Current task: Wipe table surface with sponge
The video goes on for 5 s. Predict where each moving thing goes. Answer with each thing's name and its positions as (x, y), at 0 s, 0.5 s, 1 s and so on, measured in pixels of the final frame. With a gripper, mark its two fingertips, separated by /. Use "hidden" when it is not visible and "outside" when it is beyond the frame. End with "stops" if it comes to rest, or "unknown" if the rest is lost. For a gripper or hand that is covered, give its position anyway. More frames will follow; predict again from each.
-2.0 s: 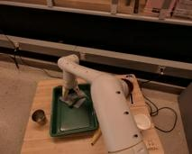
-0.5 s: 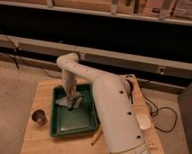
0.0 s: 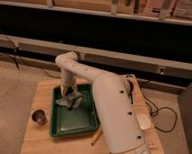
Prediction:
robot's right gripper: (78, 94)/(61, 99) (78, 92)/(60, 98) (75, 94)/(59, 101) (75, 97)/(58, 104) (76, 97)/(60, 106) (74, 96)/(60, 107) (73, 97)/(60, 109) (73, 96)/(60, 108) (77, 93)/(64, 103) (75, 95)/(64, 104) (71, 98)/(68, 101)

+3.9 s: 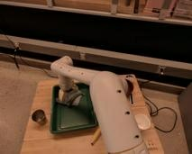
gray cloth: (70, 99) (68, 98) (67, 98) (65, 98) (64, 98) (62, 97) (61, 97) (59, 97) (58, 97) (57, 98) (56, 100)
green plastic tray: (74, 108) (73, 108) (73, 108) (72, 108) (72, 108) (72, 108) (71, 108) (71, 108) stops
curved green vegetable: (75, 99) (76, 99) (76, 99) (77, 100) (77, 100) (78, 100) stops
robot's right gripper: (77, 93)/(64, 103) (76, 94)/(63, 105) (72, 98)/(67, 102) (70, 99)/(69, 99) (66, 98)/(65, 99) (63, 97)/(62, 98) (59, 97)/(58, 97) (59, 99)/(58, 99) (57, 99)/(56, 99) (57, 101)/(56, 102) (53, 100)/(52, 101)

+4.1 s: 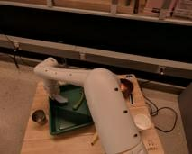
gray cloth: (58, 97) (57, 99) (56, 101) (56, 103) (55, 105) (54, 107) (54, 109) (53, 111) (53, 113) (53, 115) (51, 117)
green plastic tray: (70, 108) (70, 108) (69, 108) (69, 108) (68, 109) (68, 109) (68, 109) (67, 109) stops
curved green vegetable: (80, 101) (79, 101) (78, 101) (77, 101) (77, 102) (76, 102) (75, 102) (75, 102) stops
robot's right gripper: (56, 99)/(55, 100) (57, 100)/(56, 101) (52, 101)/(51, 102) (53, 103)/(52, 104) (51, 106)/(50, 107) (53, 107)/(51, 108) (52, 107)/(45, 113) (53, 111)/(51, 112) (50, 113)/(47, 116) (50, 117)/(48, 118) (48, 118)/(46, 119)

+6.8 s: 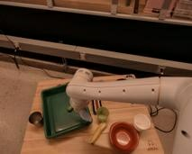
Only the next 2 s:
gray cloth: (84, 114) (96, 109) (101, 109) (106, 109) (111, 112)
robot's right gripper: (81, 111)/(79, 111) (93, 106)/(92, 106) (97, 105)/(96, 105) (105, 110)/(103, 111) (108, 114)/(107, 115)

